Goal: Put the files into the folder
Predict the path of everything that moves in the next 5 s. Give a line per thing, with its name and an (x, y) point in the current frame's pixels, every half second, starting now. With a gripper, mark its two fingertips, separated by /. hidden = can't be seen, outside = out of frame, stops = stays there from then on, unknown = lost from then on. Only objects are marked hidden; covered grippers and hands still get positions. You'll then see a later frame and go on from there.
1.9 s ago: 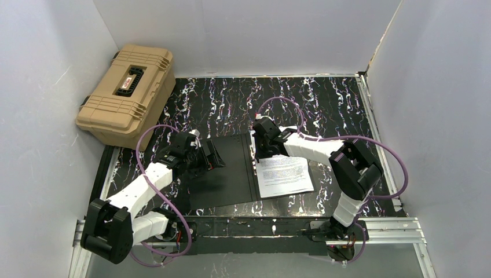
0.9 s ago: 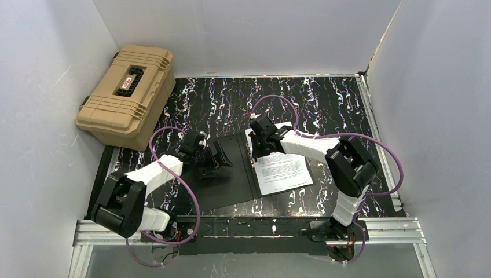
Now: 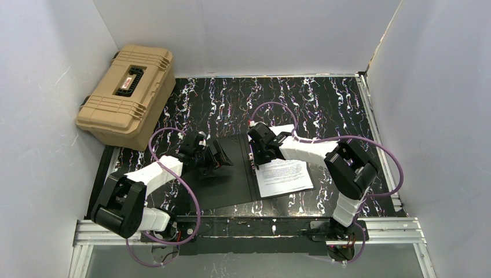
robot's right gripper: (255, 163)/(257, 163) (255, 163)/(261, 162) (247, 154)/(252, 153) (247, 161)/(250, 159) (249, 163)/(250, 162) (251, 167)/(251, 167) (254, 171)/(254, 171) (254, 173)/(254, 173) (254, 173)/(254, 173) (252, 173)/(252, 173) (247, 165)/(253, 162)

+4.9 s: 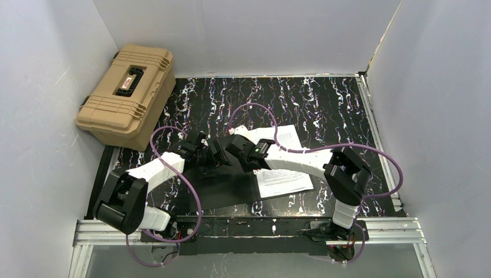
folder with black lining and cream cover: (245, 167) (245, 167) (245, 167) (245, 167) (246, 167) (252, 167) (262, 157) (267, 153) (266, 154) (265, 155) (261, 160)
white printed sheets: (279, 161) (279, 161) (279, 161) (279, 161) (279, 159) (286, 160) (295, 147) (303, 144) (301, 145) (300, 147) (294, 156)
robot's left gripper: (216, 174)/(231, 164) (208, 177)/(224, 167) (206, 174)/(223, 164) (205, 174)/(222, 164) (204, 175)/(221, 165) (201, 174)/(219, 164) (195, 170)/(213, 158) (196, 168)/(211, 154) (208, 166)/(216, 154) (214, 159)/(215, 158) (213, 157)/(213, 157)
robot's right gripper: (247, 165)/(252, 163) (249, 162)/(255, 160) (249, 161)/(253, 160) (251, 162)/(254, 161) (252, 160)/(252, 160) (260, 160)/(260, 160) (268, 147)/(268, 147) (276, 141)/(276, 141) (275, 142)/(275, 142) (274, 145)/(274, 145) (271, 150)/(272, 150)

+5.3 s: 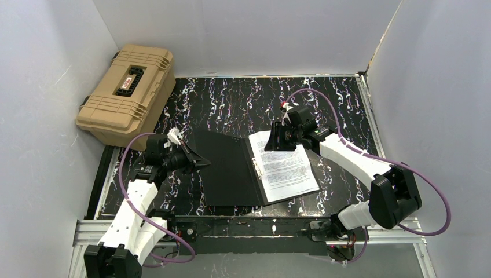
folder with black lining and cream cover: (252, 167) (244, 167) (239, 169) (235, 170) (239, 169) (243, 167) (246, 170) (248, 174) (248, 174) (248, 173) (250, 169)
white printed sheets: (282, 165) (269, 167) (262, 172) (258, 173) (251, 173) (248, 173) hidden hidden hidden hidden hidden
robot's left gripper: (210, 162)/(210, 162) (201, 158)/(201, 158) (196, 158)/(196, 158) (194, 155)/(198, 154) (202, 146)/(211, 140) (223, 146)/(232, 141) (243, 155)/(253, 149) (229, 150)/(244, 146) (208, 172)/(224, 165) (214, 176)/(229, 169) (222, 169)/(236, 161)
robot's right gripper: (265, 148)/(275, 149) (274, 148)/(292, 147) (276, 163)/(294, 163) (268, 163)/(285, 164) (262, 163)/(277, 165) (262, 165)/(277, 168) (281, 155)/(300, 158) (281, 154)/(299, 156) (268, 165)/(284, 166) (262, 170)/(278, 172) (262, 163)/(278, 166)

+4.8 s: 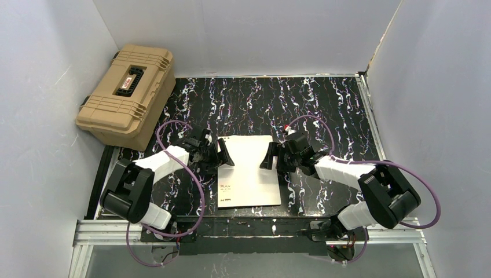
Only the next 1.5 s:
robot's left gripper: (220, 172)/(234, 164) (223, 163)/(237, 156) (211, 150)/(230, 142) (191, 141)/(211, 138)
robot's right gripper: (261, 166)/(277, 168) (265, 161)/(282, 163) (277, 138)/(298, 139) (296, 130)/(319, 132)

